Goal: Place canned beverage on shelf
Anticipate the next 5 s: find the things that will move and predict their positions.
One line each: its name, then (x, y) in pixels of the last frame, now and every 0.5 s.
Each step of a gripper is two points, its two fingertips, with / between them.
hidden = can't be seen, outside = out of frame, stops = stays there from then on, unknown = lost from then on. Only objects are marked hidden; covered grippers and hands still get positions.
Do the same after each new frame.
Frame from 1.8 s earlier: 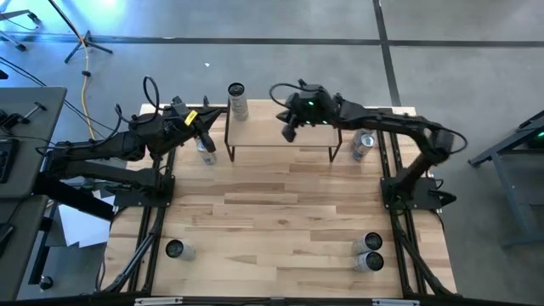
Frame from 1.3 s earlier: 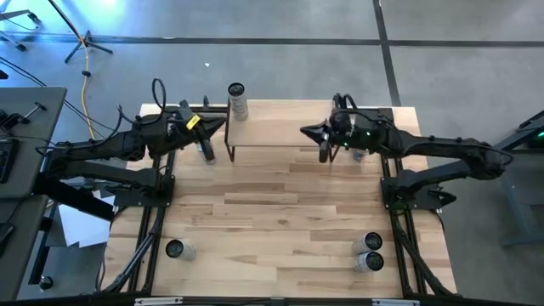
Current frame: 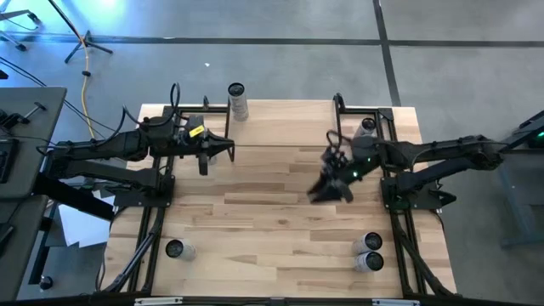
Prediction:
robot's left gripper: (234, 143)/(234, 143) (234, 140)/(234, 140) (229, 148)/(229, 148) (228, 148)/(228, 148) (228, 148)/(228, 148) (228, 149)/(228, 149) (228, 150)/(228, 150) (228, 150)/(228, 150) (228, 150)/(228, 150) (228, 149)/(228, 149) (215, 128)/(215, 129)
robot's right gripper: (313, 205)/(309, 198) (310, 208)/(307, 202) (299, 170)/(302, 167) (310, 191)/(304, 189) (323, 190)/(324, 177) (342, 231)/(360, 221) (364, 246)/(386, 240) (366, 241)/(389, 236) (359, 246)/(380, 242) (360, 247)/(380, 243) (356, 243)/(370, 241)

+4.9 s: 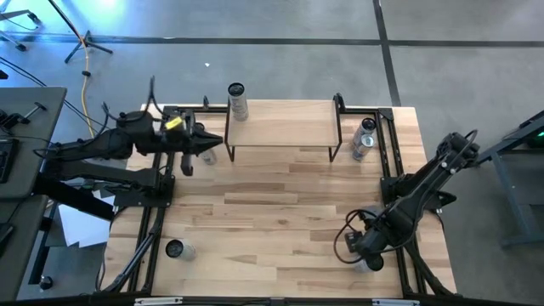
robot's left gripper: (222, 138)/(222, 138) (197, 104)/(197, 105) (201, 109)/(202, 110) (227, 117)/(227, 117) (261, 132)/(261, 132) (273, 122)/(274, 124) (275, 123)/(276, 126) (277, 124)/(278, 127) (277, 126)/(278, 128) (276, 127)/(277, 130) (271, 120)/(272, 123)
robot's right gripper: (361, 246)/(375, 243) (310, 196)/(320, 192) (276, 122)/(288, 116) (287, 123)/(297, 115) (290, 127)/(299, 118) (287, 131)/(297, 122) (287, 131)/(297, 121) (287, 130)/(297, 120) (285, 128)/(295, 119) (283, 125)/(294, 116) (281, 125)/(292, 116)

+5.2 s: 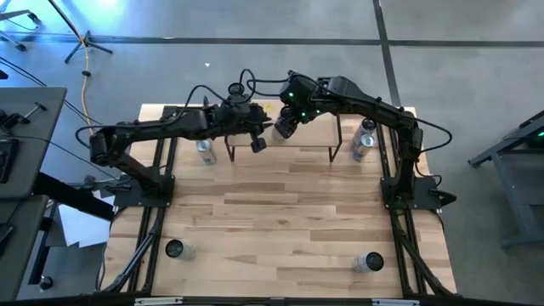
robot's left gripper: (271, 121)/(272, 123) (269, 118)/(270, 121) (257, 112)/(258, 115) (245, 106)/(246, 109) (233, 122)/(234, 125) (223, 121)/(223, 124) (220, 117)/(220, 119) (219, 115)/(220, 118) stops
robot's right gripper: (281, 125)/(292, 115) (279, 123)/(291, 112) (282, 126)/(292, 114) (294, 120)/(303, 106) (321, 121)/(330, 106) (316, 133)/(321, 123) (306, 130)/(308, 124) (303, 126)/(303, 126) (295, 126)/(295, 126) stops

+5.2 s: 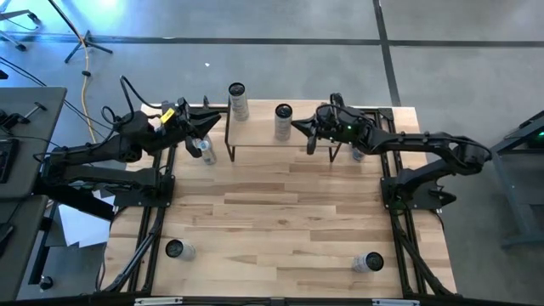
silver can with black lid: (283, 122) (274, 118) (269, 116) (268, 116) (266, 115) (263, 115) (261, 115) (260, 115) (258, 115) (251, 115) (247, 115)
robot's right gripper: (291, 122)/(291, 122) (282, 123)/(282, 123) (278, 119)/(278, 119) (279, 115)/(279, 115) (274, 117)/(274, 117) (271, 117)/(271, 117) (271, 116)/(271, 116) (270, 114)/(270, 114) (270, 112)/(270, 112) (260, 114)/(260, 114) (257, 117)/(257, 117)

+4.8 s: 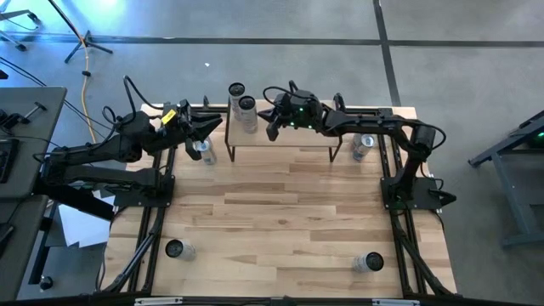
silver can with black lid: (248, 115) (246, 116) (244, 115) (243, 115) (243, 115) (243, 115) (243, 115) (243, 115) (242, 115) (236, 114) (235, 114)
robot's right gripper: (258, 114)/(258, 114) (256, 117)/(256, 117) (255, 116)/(255, 116) (253, 114)/(253, 114) (254, 114)/(254, 114) (277, 120)/(277, 120) (256, 121)/(256, 121) (252, 122)/(252, 122) (252, 120)/(252, 120) (246, 122)/(246, 122) (246, 120)/(246, 120)

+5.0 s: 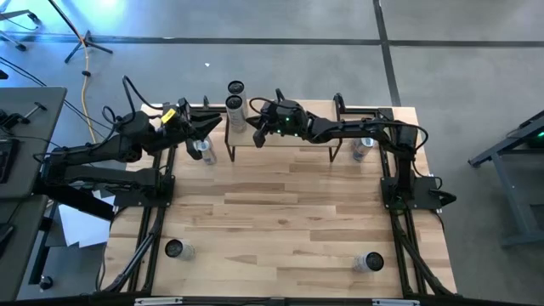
robot's left gripper: (220, 114)/(221, 117) (214, 112)/(214, 115) (211, 115)/(212, 118) (215, 130)/(214, 133) (217, 134)/(216, 137) (219, 135)/(219, 137) (221, 131)/(222, 134) (204, 145)/(208, 157) (197, 143)/(208, 150) (190, 146)/(203, 152) (188, 143)/(208, 146)
robot's right gripper: (246, 120)/(246, 120) (251, 120)/(251, 120) (274, 129)/(274, 129) (278, 135)/(278, 135) (278, 131)/(278, 131) (290, 141)/(290, 141) stops

